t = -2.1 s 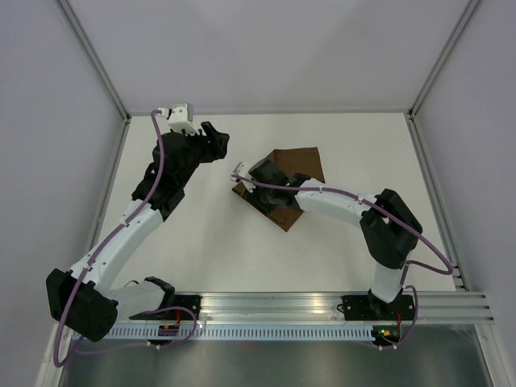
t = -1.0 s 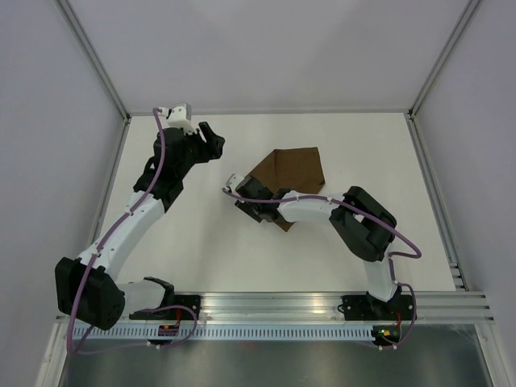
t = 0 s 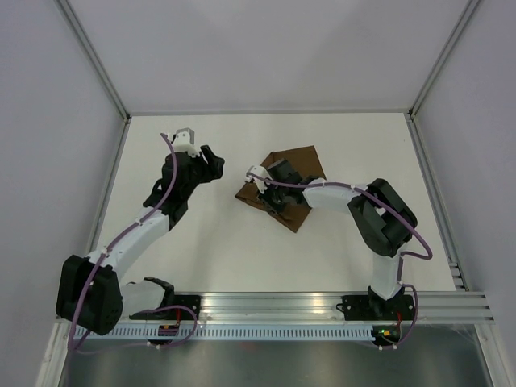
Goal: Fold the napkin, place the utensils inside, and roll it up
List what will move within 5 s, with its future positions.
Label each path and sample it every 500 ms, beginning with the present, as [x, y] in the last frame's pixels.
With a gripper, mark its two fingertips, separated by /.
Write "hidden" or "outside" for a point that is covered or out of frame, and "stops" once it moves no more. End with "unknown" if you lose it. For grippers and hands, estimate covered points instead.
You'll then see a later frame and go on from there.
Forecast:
brown cloth napkin: [286, 185] [287, 197] [288, 199] [291, 201] [294, 205] stops
robot's left gripper: [208, 162]/[223, 159] [221, 169]/[237, 173] [229, 168]/[247, 183] [268, 203]/[275, 222] [276, 214]/[279, 233] [277, 220]/[276, 240] [278, 227]/[276, 247] [282, 223]/[281, 243] [282, 225]/[281, 240] [283, 227]/[282, 239] [282, 235]/[282, 236]
robot's right gripper: [266, 209]/[267, 207] [273, 223]/[274, 221] [276, 226]/[276, 225] [278, 229]/[278, 228] [280, 232]/[281, 231] [283, 235]/[283, 235] [283, 235]/[283, 235] [284, 234]/[284, 234] [285, 234]/[285, 234] [288, 232]/[288, 231] [289, 230]/[289, 228]

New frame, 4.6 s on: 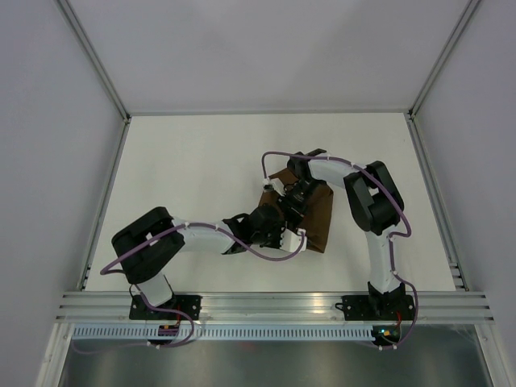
robot's left gripper: [283, 229]/[282, 238] [283, 235]/[283, 235] [285, 235]/[285, 235] [286, 236]/[286, 236] [286, 234]/[286, 234] [286, 233]/[286, 233] [286, 234]/[286, 234] [286, 233]/[286, 233] [284, 230]/[284, 231] [276, 210]/[278, 213] [257, 172]/[262, 175]
robot's right gripper: [288, 232]/[289, 231] [287, 225]/[288, 223] [299, 196]/[301, 193] [338, 180]/[342, 178] [326, 213]/[330, 203] [305, 235]/[307, 217] [295, 243]/[295, 224] [295, 234]/[295, 229] [295, 232]/[295, 231] [297, 230]/[297, 229] [298, 228]/[298, 228]

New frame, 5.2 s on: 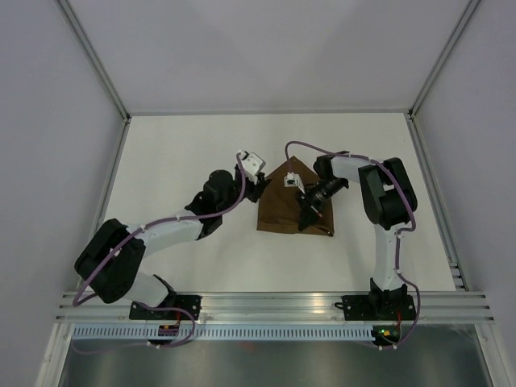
brown cloth napkin: [295, 202] [299, 203] [301, 204] [304, 205] [307, 204] [309, 207] [309, 212] [305, 215] [299, 217] [295, 218] [294, 218]
robot's left gripper: [266, 174]/[271, 178] [293, 208]/[297, 222] [295, 226]/[295, 239] [303, 230]/[303, 237] [305, 230]/[305, 233] [305, 234]/[305, 235] [309, 239]/[309, 240] [306, 242]/[306, 243] [302, 242]/[302, 242] stops
robot's right gripper: [299, 228]/[299, 228] [302, 230]/[302, 230] [304, 231]/[304, 231] [305, 231]/[305, 231] [307, 230]/[307, 230] [307, 216]/[308, 215] [339, 170]/[345, 167] [355, 183]/[363, 176] [327, 239]/[328, 225] [311, 251]/[310, 237] [305, 248]/[304, 237]

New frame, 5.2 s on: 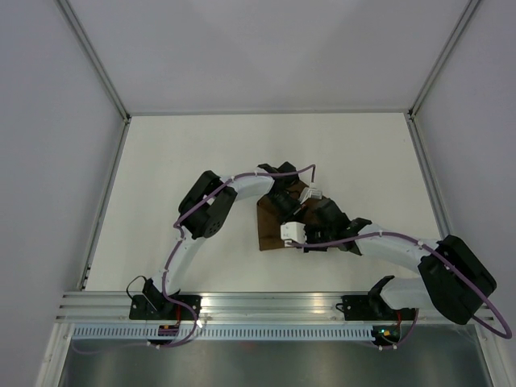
robot's left gripper: [299, 243]/[299, 243] [291, 226]/[293, 228] [265, 177]/[270, 179] [275, 190]/[283, 199] [292, 228]/[295, 240] [296, 236]/[297, 247] [298, 236]/[299, 241] [300, 241]/[300, 246] [298, 240]/[299, 243] [296, 247]/[297, 249] [295, 249]/[296, 250]
robot's right gripper: [303, 244]/[303, 242] [301, 242]/[301, 239] [302, 238]/[302, 236] [301, 237]/[301, 236] [301, 240]/[301, 239] [302, 241]/[302, 240] [303, 241]/[303, 240] [311, 200]/[314, 194] [329, 205]/[334, 195] [309, 250]/[309, 235] [302, 253]/[301, 246]

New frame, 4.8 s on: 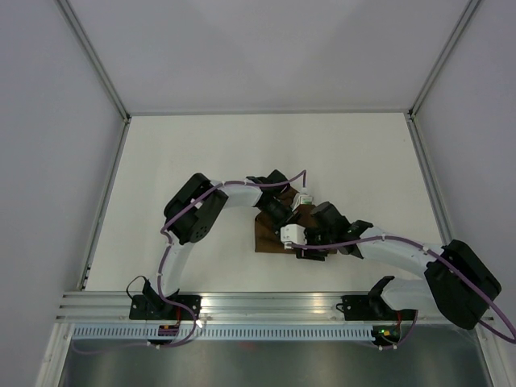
robot's left gripper: [295, 249]/[296, 250] [294, 246]/[295, 247] [285, 207]/[289, 210] [247, 172]/[257, 177] [276, 209]/[283, 221] [285, 235]/[288, 248] [290, 234]/[291, 244] [293, 240]/[293, 240] stops
robot's right gripper: [303, 256]/[303, 242] [300, 251]/[300, 247] [298, 245]/[297, 242] [297, 242]/[297, 240] [296, 242]/[296, 241] [296, 243]/[296, 242] [296, 243]/[296, 242] [298, 243]/[298, 239] [308, 201]/[314, 194] [324, 212]/[331, 198] [302, 247]/[303, 230]

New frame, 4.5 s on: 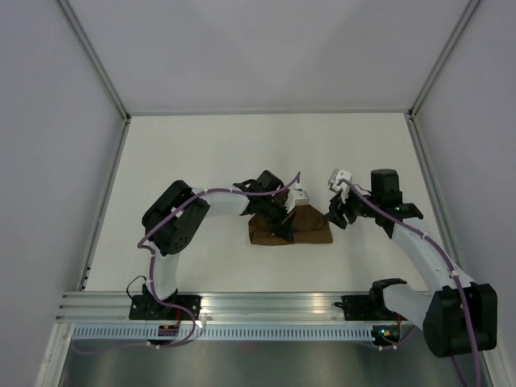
robot's left gripper: [292, 240]/[292, 240] [292, 241]/[292, 241] [291, 243]/[291, 243] [285, 235]/[288, 239] [256, 191]/[264, 196] [238, 172]/[250, 179] [277, 217]/[284, 231] [284, 229]/[287, 244] [286, 233]/[286, 235] [287, 232]/[287, 232] [288, 231]/[288, 231]
robot's right gripper: [322, 216]/[329, 201] [301, 247]/[302, 230] [295, 243]/[295, 237] [295, 241]/[295, 238] [294, 241]/[294, 237] [291, 233]/[291, 230] [290, 232]/[290, 230] [290, 234]/[290, 232] [290, 234]/[290, 232] [297, 212]/[300, 203] [327, 185]/[336, 175]

